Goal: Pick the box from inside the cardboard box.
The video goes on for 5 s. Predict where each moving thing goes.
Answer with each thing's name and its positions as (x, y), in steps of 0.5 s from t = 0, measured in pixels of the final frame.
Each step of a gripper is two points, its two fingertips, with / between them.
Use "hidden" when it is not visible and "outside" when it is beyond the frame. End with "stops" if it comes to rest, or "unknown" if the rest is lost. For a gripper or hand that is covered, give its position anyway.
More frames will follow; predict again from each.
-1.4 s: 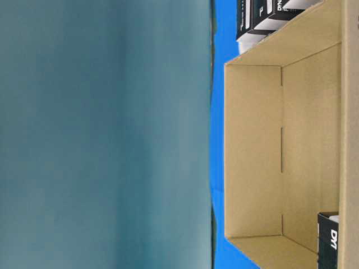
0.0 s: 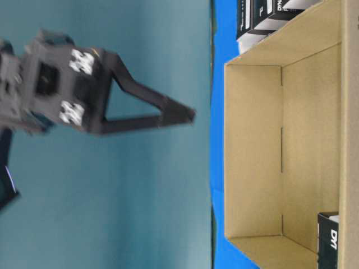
black and white Dynamixel box: (346, 251) (346, 251) (346, 251) (346, 251) (346, 251) (346, 251) (344, 250) (340, 248) (330, 245) (324, 244) (322, 241)
black robot gripper: (195, 114)/(192, 117) (228, 155)/(222, 156) (277, 186)/(260, 183) (303, 234)/(281, 222) (327, 262)/(306, 247) (345, 268)/(322, 254) (348, 268)/(324, 253) (342, 267)/(320, 248) (328, 254)/(311, 237) (319, 248)/(305, 232) (315, 237)/(299, 224)

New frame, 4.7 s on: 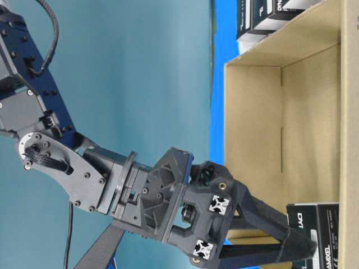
black and white Dynamixel box: (323, 244) (321, 238) (321, 238) (291, 226) (261, 214) (230, 202) (155, 79) (165, 2) hidden hidden hidden
black robot gripper: (316, 247)/(303, 231) (314, 231)/(297, 220) (321, 231)/(301, 224) (296, 222)/(278, 215) (270, 212)/(254, 206) (244, 202)/(230, 197) (157, 128)/(143, 130) outside outside outside outside

